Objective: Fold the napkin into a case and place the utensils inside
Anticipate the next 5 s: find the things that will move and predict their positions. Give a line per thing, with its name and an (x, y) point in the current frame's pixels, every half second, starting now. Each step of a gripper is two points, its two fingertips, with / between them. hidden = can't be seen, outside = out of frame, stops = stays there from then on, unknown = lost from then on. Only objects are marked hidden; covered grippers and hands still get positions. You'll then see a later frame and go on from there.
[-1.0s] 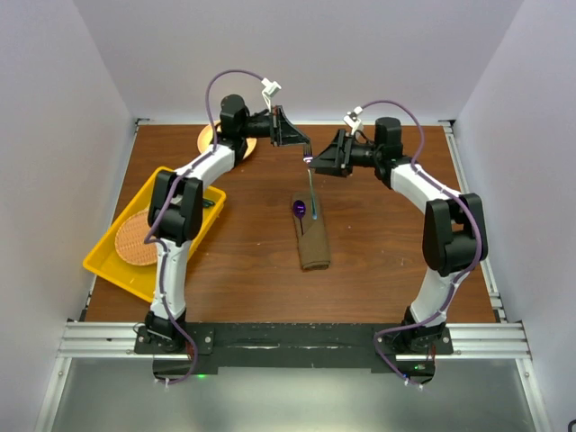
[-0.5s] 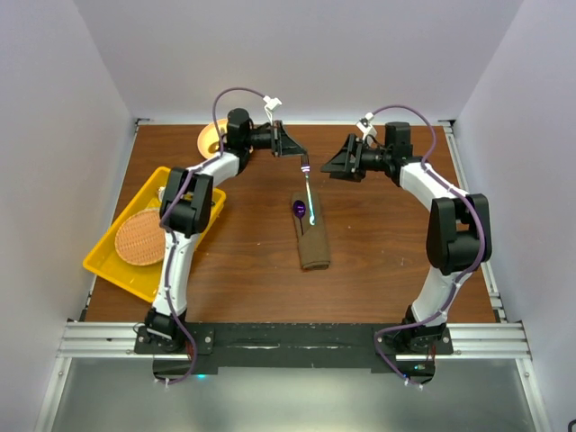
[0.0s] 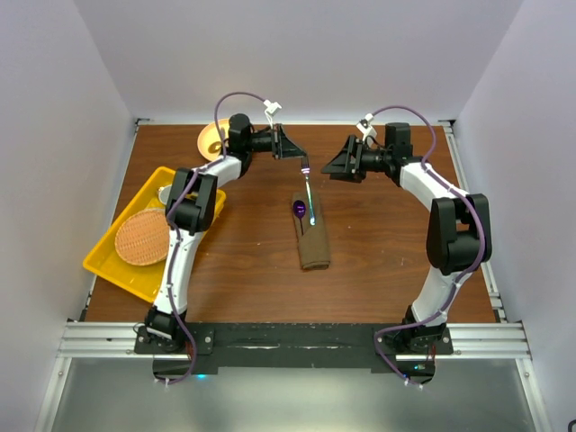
iridescent metal fork: (308, 189) (308, 193) (307, 190) (308, 202) (310, 212) (311, 218) (314, 224) (313, 229) stops
robot's left gripper: (306, 154)/(306, 154) (306, 157)/(306, 157) (305, 153)/(305, 153) (306, 164)/(306, 164) (309, 174)/(309, 174) (310, 181)/(310, 181) (314, 188)/(314, 188) (313, 192)/(314, 192) (315, 179)/(318, 180) (314, 174)/(315, 175) (311, 188)/(311, 188)
robot's right gripper: (322, 171)/(330, 177) (323, 184)/(330, 189) (319, 192)/(326, 196) (315, 195)/(320, 198) (315, 199)/(317, 200) stops

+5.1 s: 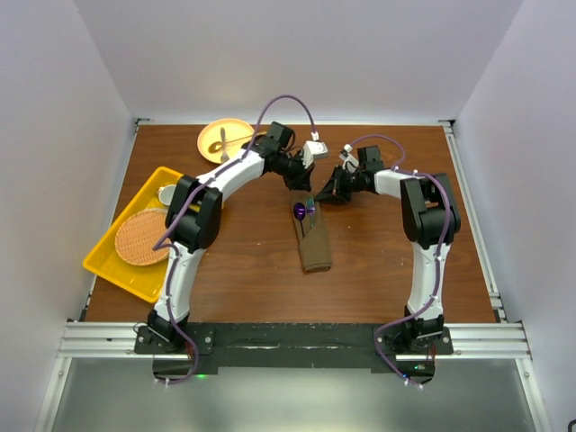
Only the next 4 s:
robot's left gripper: (310, 189)/(310, 189) (311, 191)/(311, 191) (312, 193)/(312, 193) (313, 195)/(313, 195) (312, 199)/(312, 199) (312, 195)/(313, 199) (291, 155)/(296, 162) (257, 149)/(273, 160) (226, 196)/(247, 206)
robot's right gripper: (316, 200)/(316, 200) (316, 199)/(316, 199) (316, 199)/(316, 199) (316, 199)/(316, 199) (316, 199)/(316, 199) (317, 200)/(317, 200) (316, 198)/(320, 200) (341, 171)/(359, 174) (362, 208)/(384, 196)

